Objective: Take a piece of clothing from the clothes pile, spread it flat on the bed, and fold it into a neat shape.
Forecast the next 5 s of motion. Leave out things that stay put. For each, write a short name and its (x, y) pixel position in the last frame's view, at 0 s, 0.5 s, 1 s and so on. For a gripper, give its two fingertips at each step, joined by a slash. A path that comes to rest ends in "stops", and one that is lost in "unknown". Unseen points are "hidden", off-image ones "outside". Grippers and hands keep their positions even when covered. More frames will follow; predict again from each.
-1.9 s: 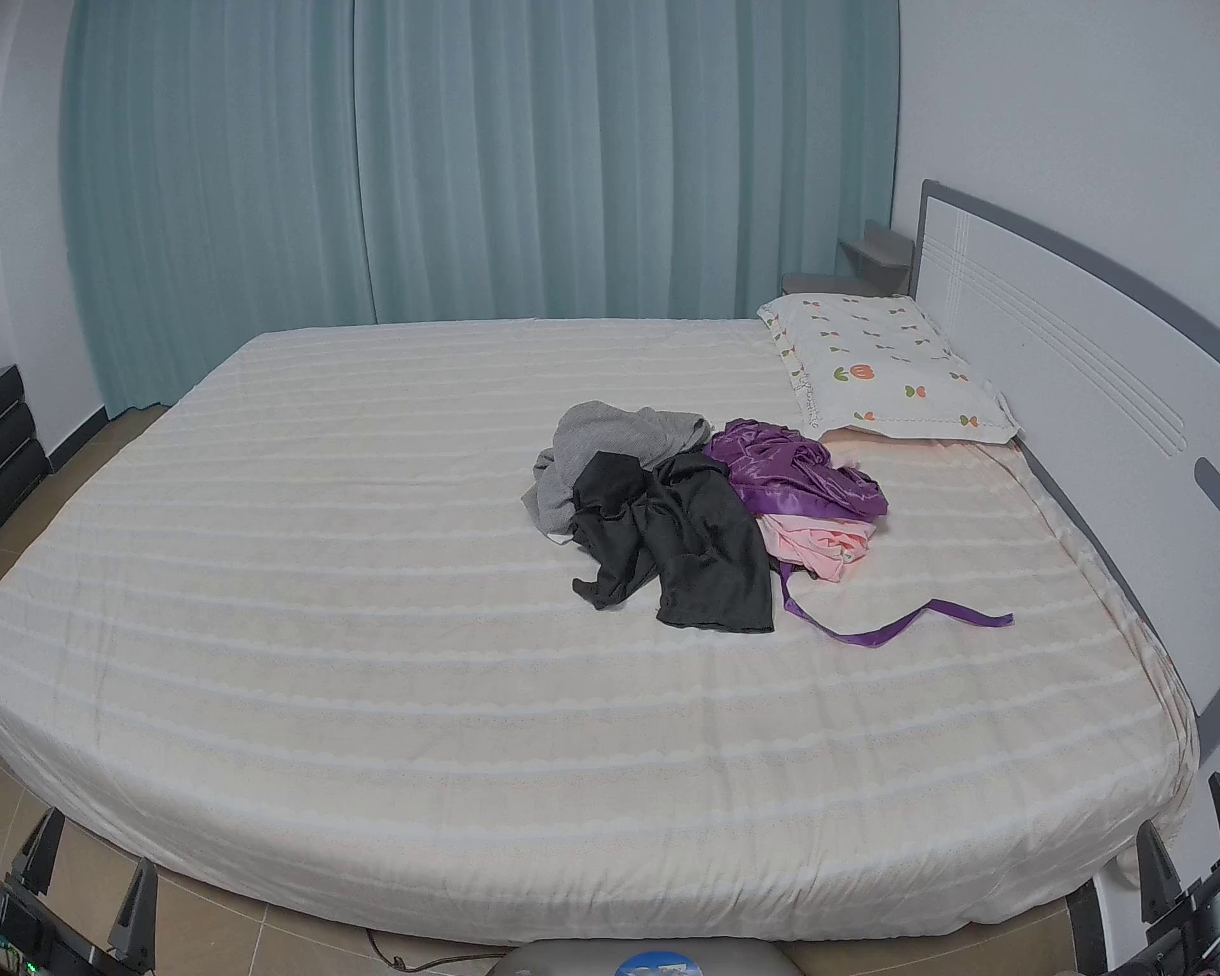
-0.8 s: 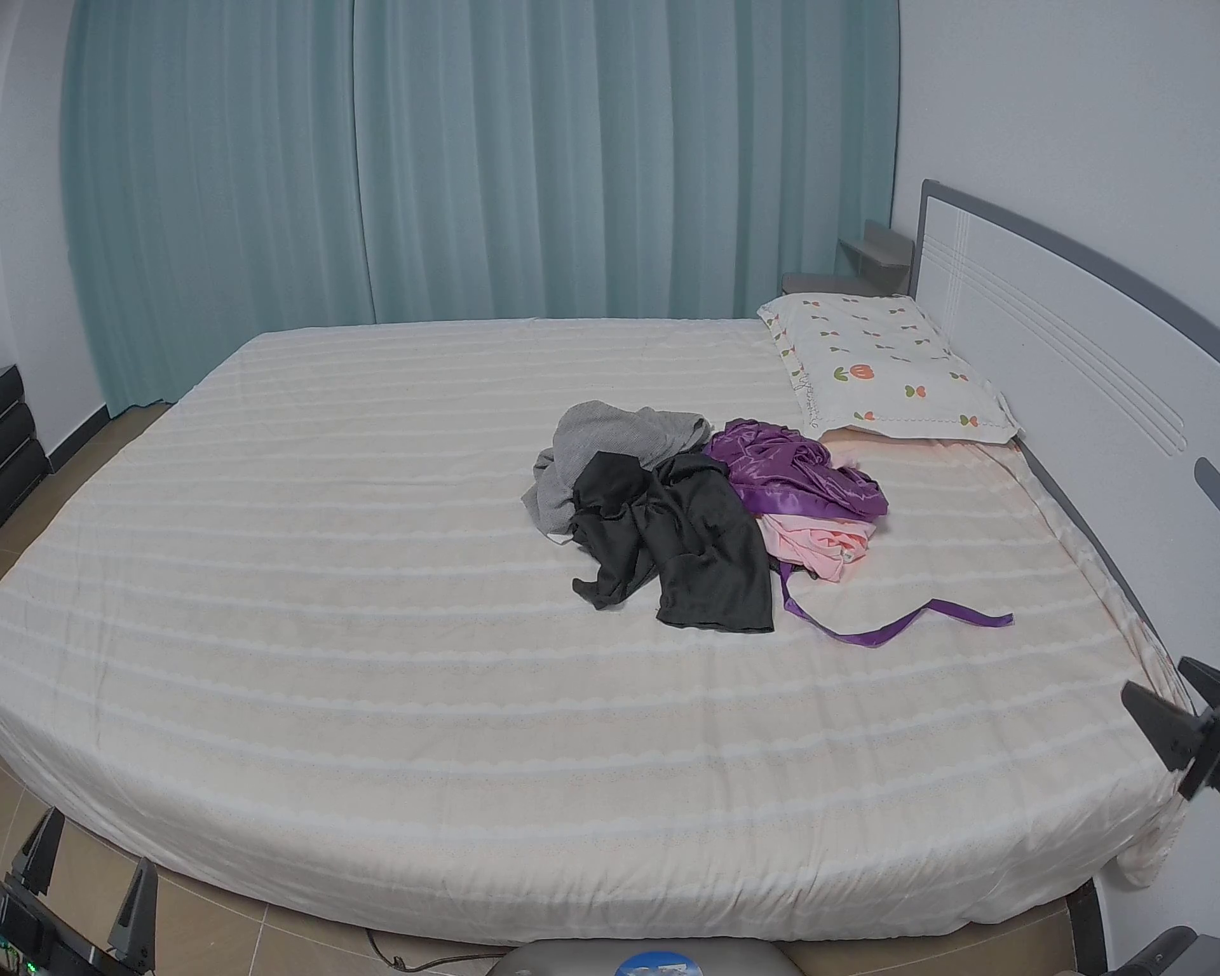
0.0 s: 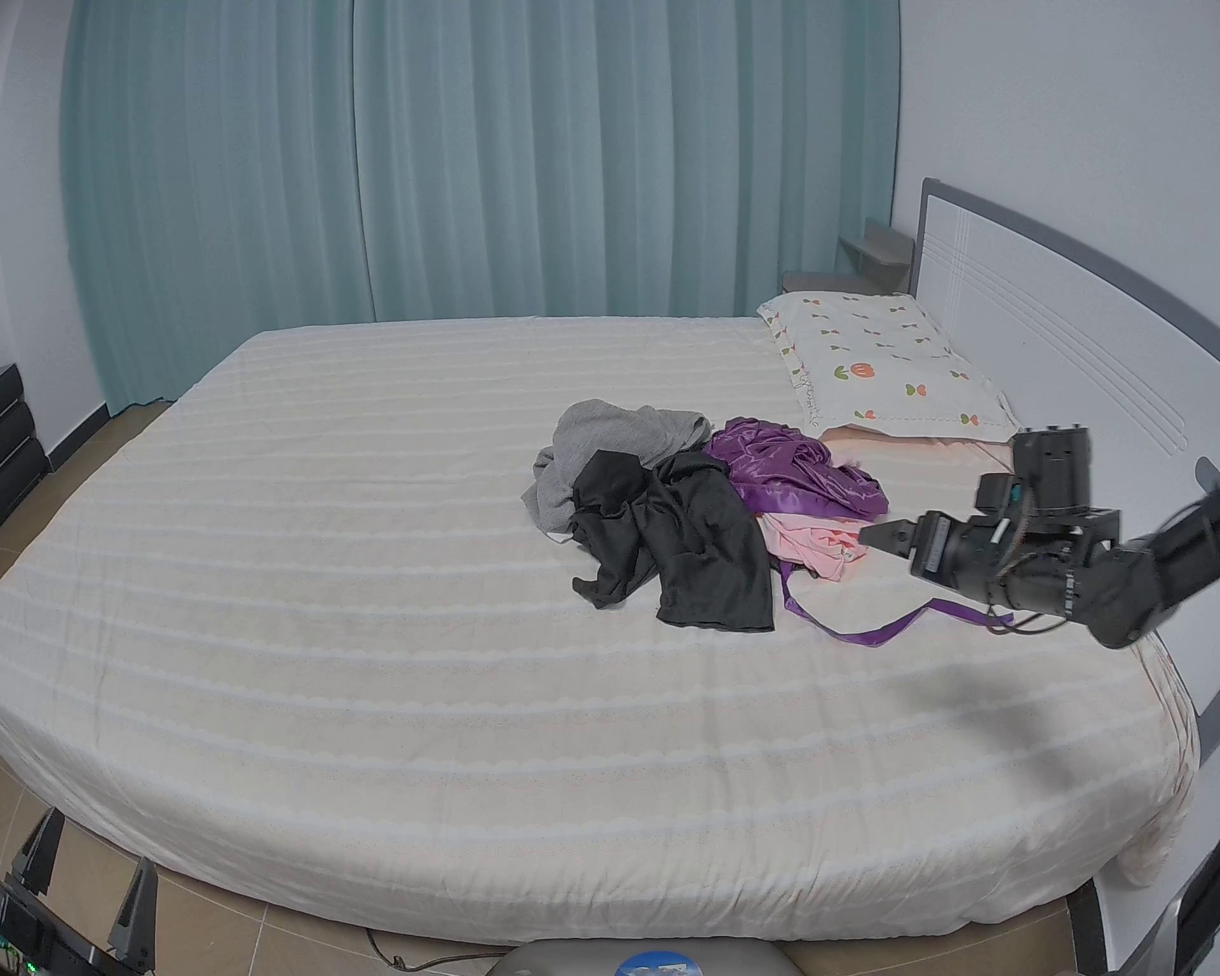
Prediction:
black T-shirt: (677, 536) (677, 536) (677, 536) (677, 536) (677, 532) (693, 541) (709, 550) (724, 559) (732, 562) (728, 555) (715, 532)
robot's left gripper: (62, 813)/(148, 862) (62, 813)/(148, 862) (62, 813)/(148, 862) (62, 813)/(148, 862) (62, 813)/(148, 862) (62, 813)/(148, 862) (62, 813)/(149, 862) (16, 743)/(98, 810) (161, 704)/(246, 764) (358, 700)/(454, 736) (517, 700)/(620, 707)
robot's right gripper: (860, 539)/(929, 568) (742, 564)/(806, 594) (718, 596)/(780, 623) (717, 606)/(767, 627) (742, 603)/(747, 605) (750, 622)/(754, 625) (768, 571)/(773, 575) (821, 448)/(824, 454) (824, 444)/(826, 449) (786, 403)/(789, 409) (742, 300)/(746, 308)

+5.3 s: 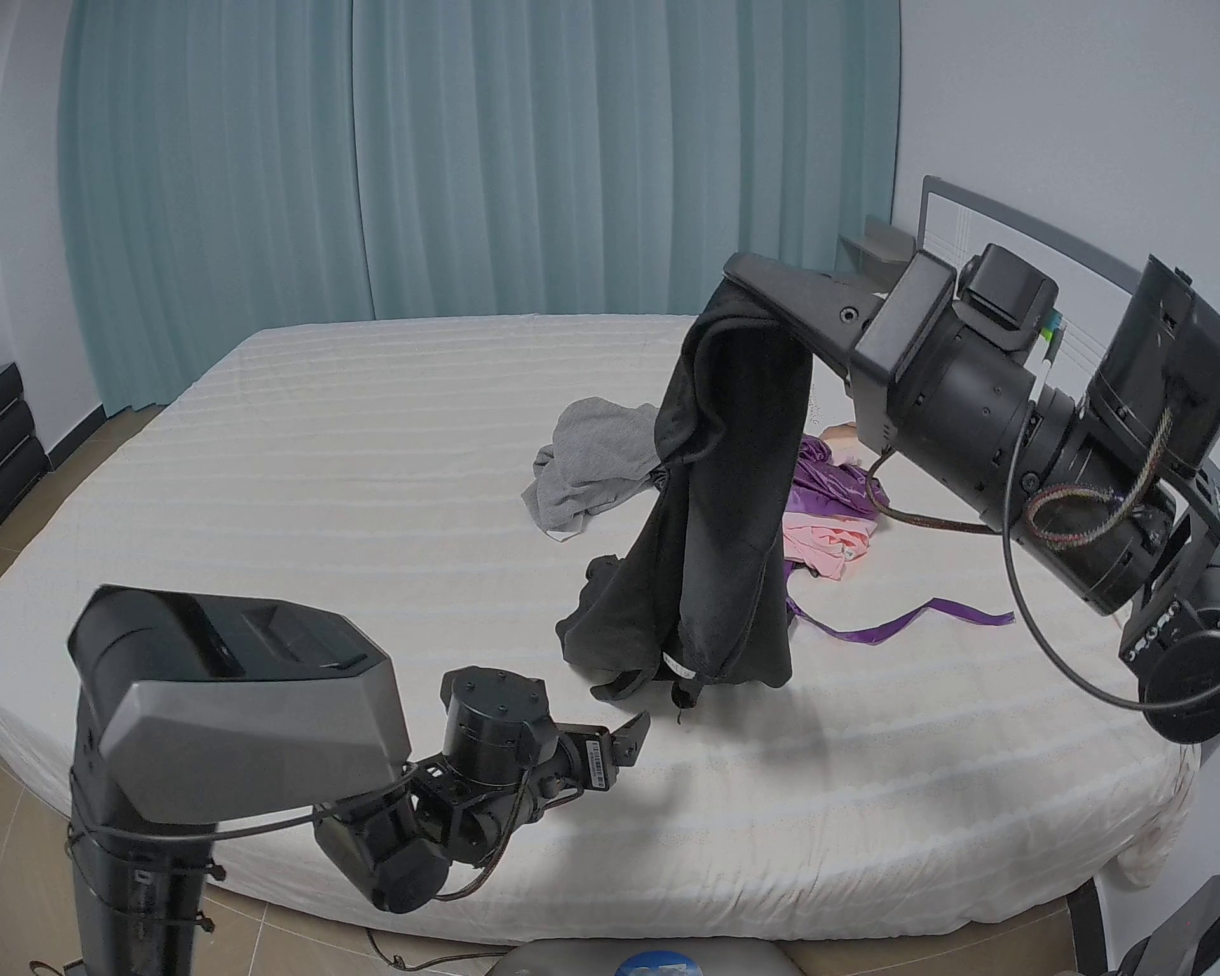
black T-shirt: (707, 518) (709, 511) (719, 535) (725, 528) (717, 523) (677, 634) (665, 648) (664, 645) (659, 632) stops
robot's left gripper: (543, 711)/(638, 715) (564, 693)/(649, 693) (601, 691)/(605, 691) (504, 622)/(509, 621) (437, 449)/(442, 446) (466, 606)/(471, 603) (463, 646)/(468, 643) (462, 647)/(466, 643) (461, 647)/(465, 644) (453, 640)/(458, 636) (450, 627)/(454, 624)
robot's right gripper: (735, 266)/(739, 273) (741, 242)/(745, 251) (773, 262)/(777, 269) (830, 328)/(833, 333) (870, 272)/(874, 277) (782, 515)/(786, 520) (777, 540)/(781, 545) stops

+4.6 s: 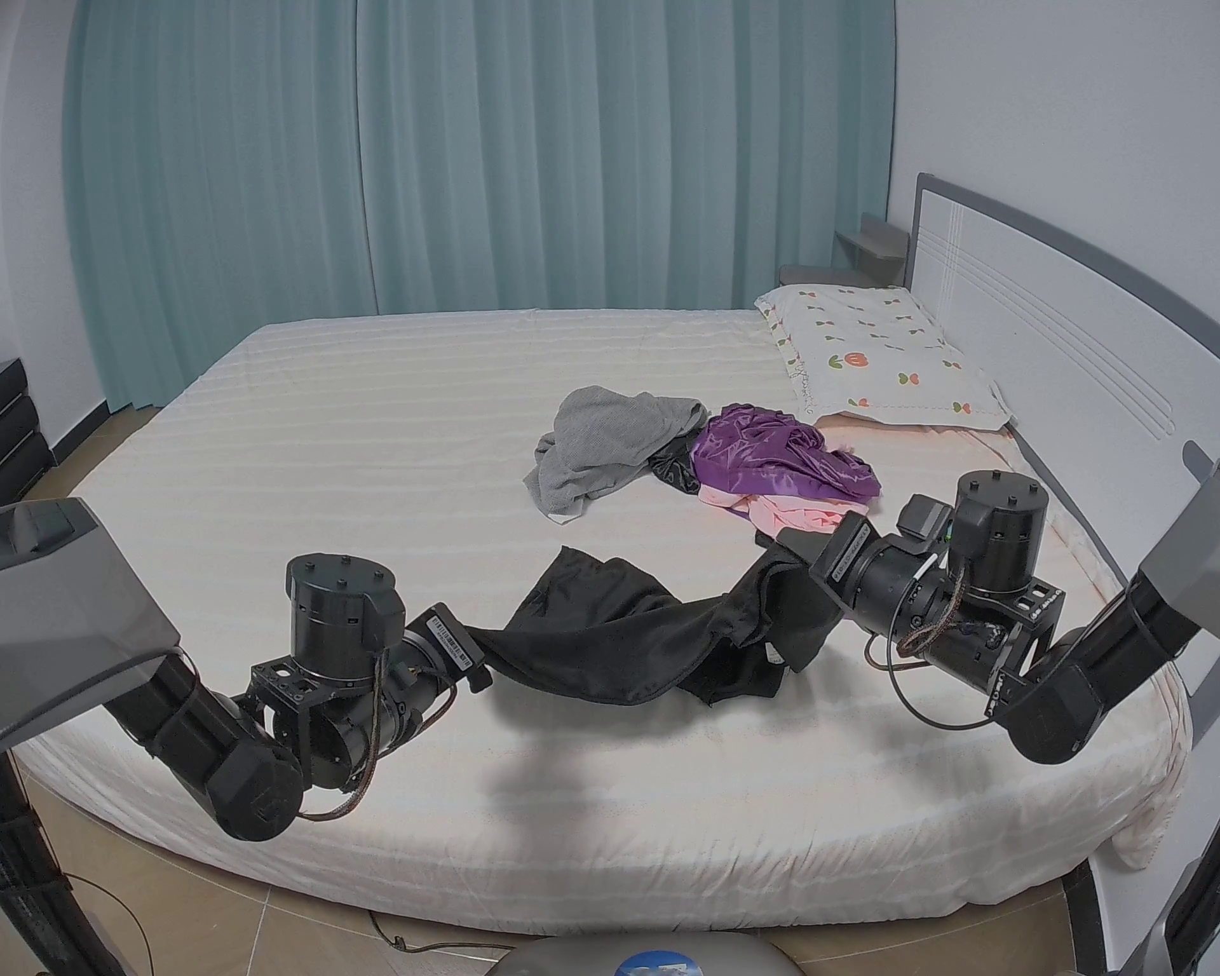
black T-shirt: (656, 627) (658, 627) (680, 631) (703, 636) (718, 637) (728, 637) (733, 643) (738, 652) (756, 635) (739, 554) (710, 522)
robot's left gripper: (453, 636)/(457, 633) (449, 625)/(454, 622) (444, 613)/(449, 610) (444, 609)/(448, 605) (442, 605)/(446, 601) (437, 597)/(442, 593) (432, 596)/(437, 593) (420, 623)/(425, 620) (397, 605)/(402, 602) (339, 449)/(345, 444) (388, 355)/(393, 350)
robot's right gripper: (784, 538)/(788, 542) (784, 541)/(788, 545) (794, 531)/(798, 535) (811, 522)/(816, 526) (813, 517)/(818, 521) (818, 509)/(823, 512) (853, 518)/(858, 522) (888, 540)/(893, 544) (961, 518)/(964, 523) (1099, 276)/(1101, 283) (1024, 224)/(1027, 230)

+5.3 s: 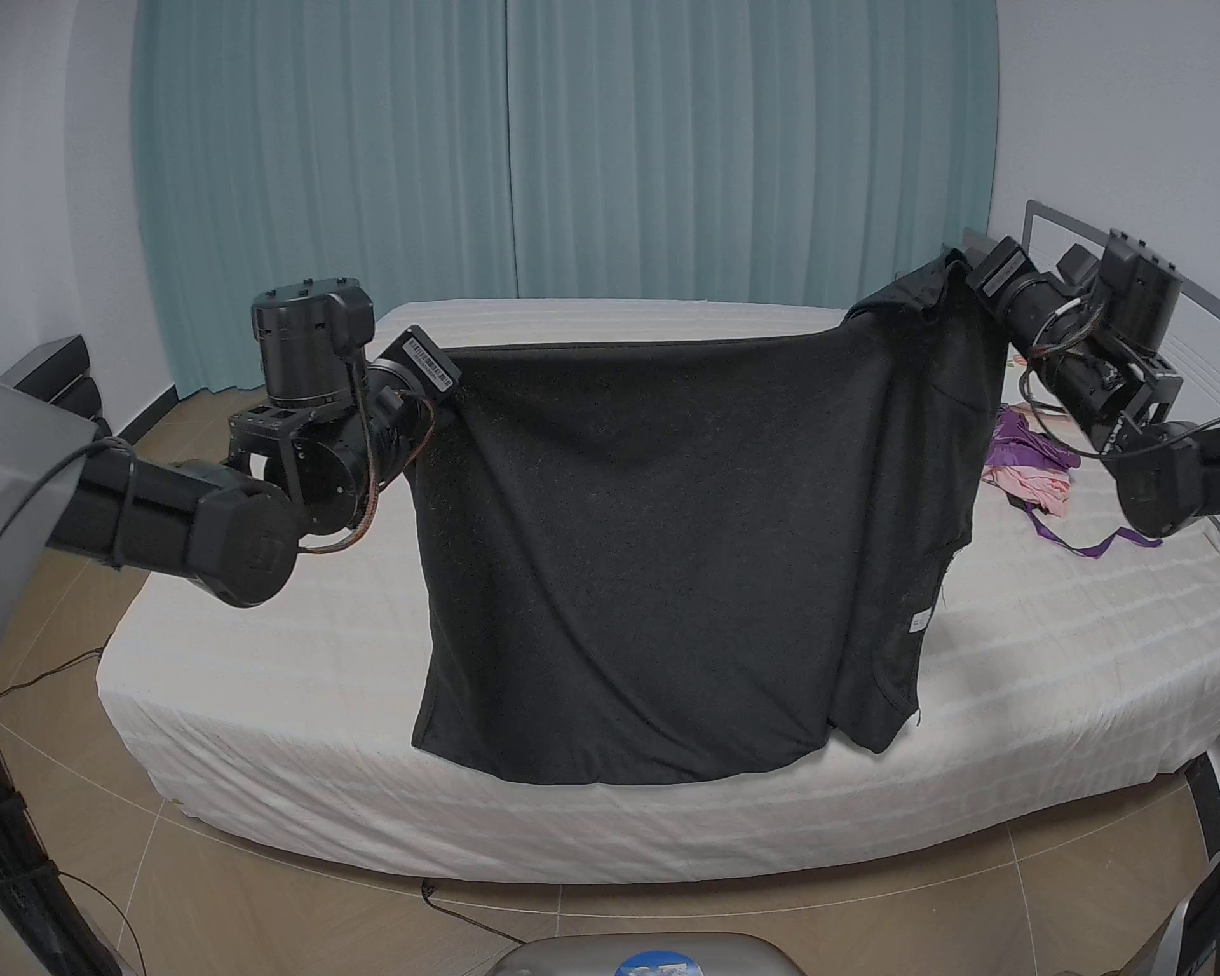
black T-shirt: (700, 536) (691, 577) (676, 624) (663, 675) (658, 718) (657, 723) (656, 724) (656, 724) (656, 724) (660, 722) (665, 721)
robot's left gripper: (413, 375)/(418, 371) (436, 436)/(440, 432) (453, 444)/(457, 441) (470, 494)/(474, 491) (459, 569)/(509, 533) (427, 585)/(486, 542) (411, 603)/(467, 552) (393, 649)/(442, 588) (390, 683)/(433, 615) (386, 694)/(430, 626) (386, 697)/(430, 629)
robot's right gripper: (970, 264)/(974, 269) (930, 331)/(934, 335) (904, 348)/(908, 352) (851, 424)/(855, 427) (805, 498)/(859, 531) (842, 504)/(889, 551) (844, 578)/(892, 622) (854, 578)/(901, 621) (841, 587)/(886, 626) (871, 572)/(874, 575) (868, 544)/(899, 573)

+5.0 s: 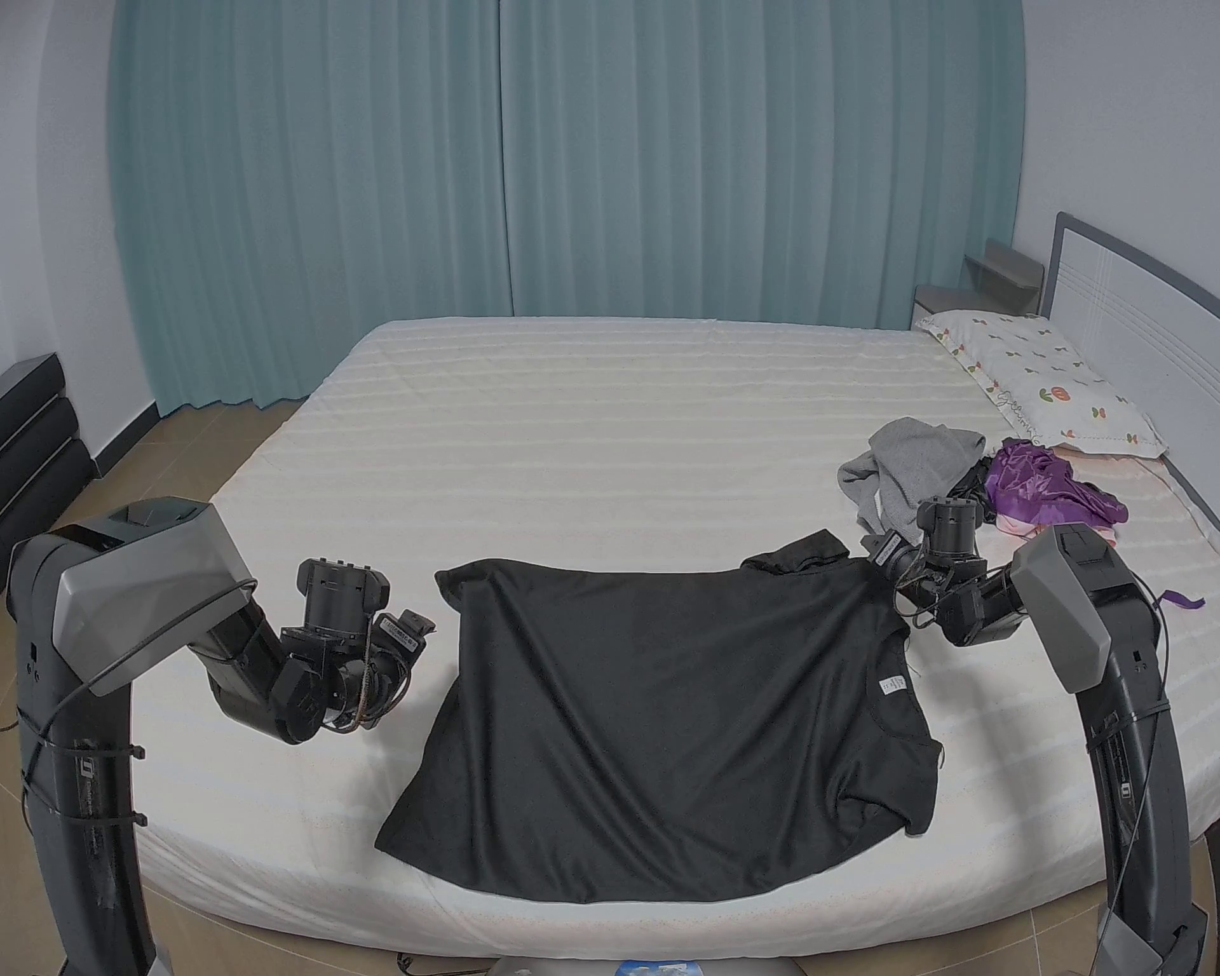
black T-shirt: (665, 721) (665, 721) (665, 715) (660, 703) (648, 691) (635, 679) stops
robot's left gripper: (386, 697)/(430, 629) (377, 712)/(422, 644) (376, 738)/(424, 669) (379, 772)/(430, 706) (386, 765)/(431, 694) (383, 775)/(431, 706) (359, 799)/(417, 741) (347, 800)/(407, 747) (352, 781)/(384, 753) (356, 765)/(360, 761) (347, 752)/(351, 748)
robot's right gripper: (868, 544)/(899, 573) (877, 577)/(921, 622) (916, 642)/(959, 691) (917, 680)/(954, 731) (909, 685)/(947, 735) (903, 695)/(943, 744) (902, 698)/(942, 747) (894, 709)/(935, 755) (873, 725)/(921, 763) (840, 731)/(895, 760) (859, 693)/(862, 695)

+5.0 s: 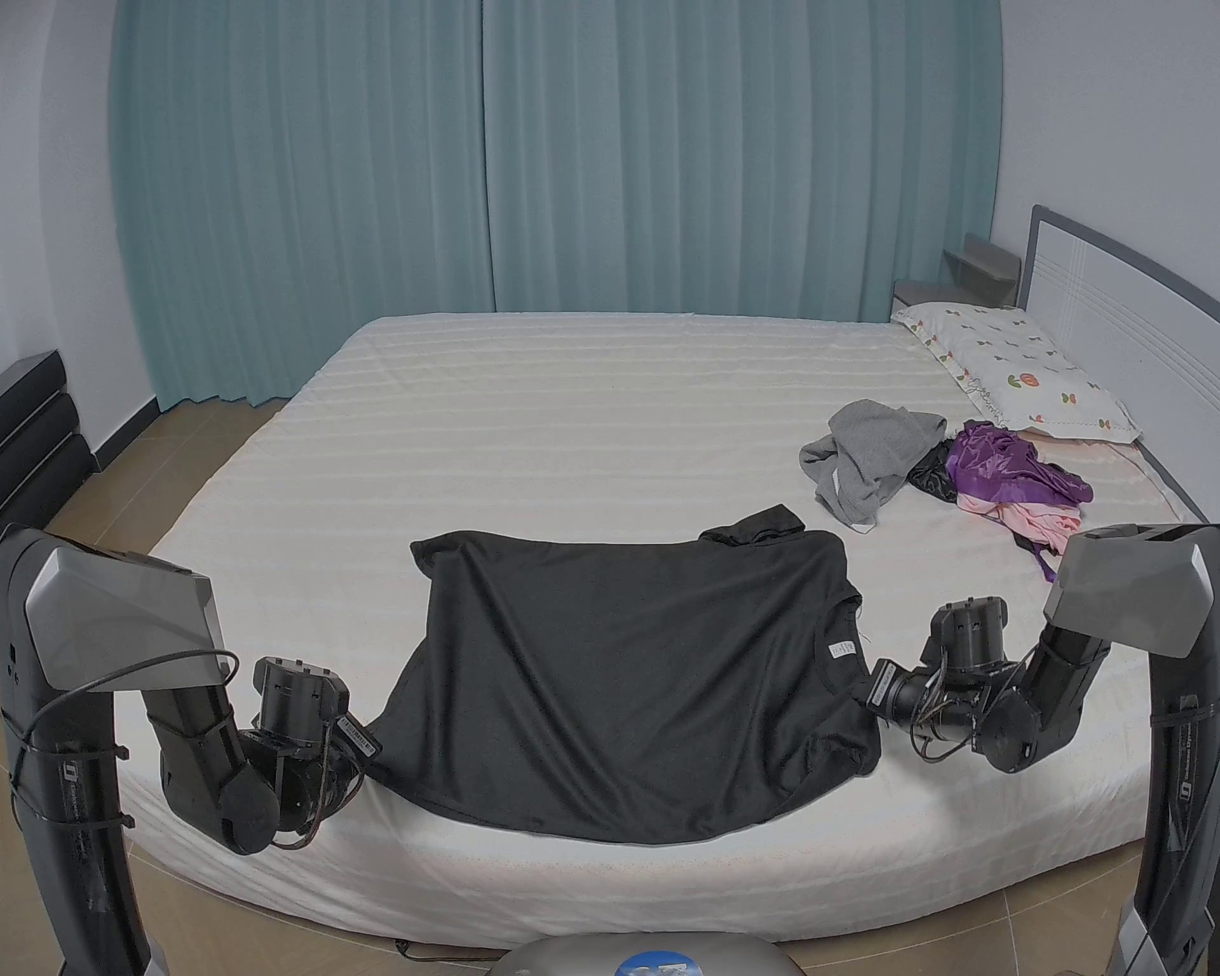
black T-shirt: (629, 679) (625, 665) stops
robot's right gripper: (859, 693)/(862, 695) (852, 630)/(856, 633) (825, 600)/(876, 637) (840, 664)/(893, 687) (843, 661)/(850, 664) (837, 608)/(840, 609) (811, 586)/(863, 617) (829, 657)/(882, 681) (807, 691)/(865, 705) (830, 709)/(836, 710) (871, 744)/(875, 745)

